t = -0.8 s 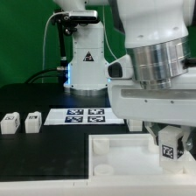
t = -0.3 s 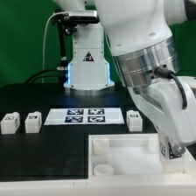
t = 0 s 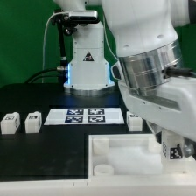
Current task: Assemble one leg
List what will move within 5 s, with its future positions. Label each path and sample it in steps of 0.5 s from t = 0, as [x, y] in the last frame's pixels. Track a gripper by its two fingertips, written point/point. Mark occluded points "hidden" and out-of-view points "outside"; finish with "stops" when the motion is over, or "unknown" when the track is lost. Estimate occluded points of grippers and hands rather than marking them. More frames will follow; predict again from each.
white square tabletop: [139, 156] [139, 156] [139, 156] [139, 156] [138, 156] [138, 156] [138, 156] [138, 156] [138, 156] [139, 156] [139, 153]
gripper: [166, 143]/[183, 152] [154, 147]/[192, 149] [152, 152]/[193, 146] [164, 149]/[182, 149] [168, 147]/[178, 153] [176, 146]/[180, 154] [163, 142]/[193, 154] [155, 148]/outside [165, 150]/[185, 149] [166, 147]/[182, 151] [177, 144]/[181, 153]

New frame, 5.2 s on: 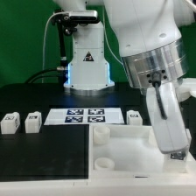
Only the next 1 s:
white table leg with marker tags: [177, 150] [174, 151] [171, 151]
white square tabletop: [139, 150] [138, 152] [136, 155]
gripper: [179, 144]/[180, 153] [177, 143]/[175, 155] [176, 134]/[171, 153]

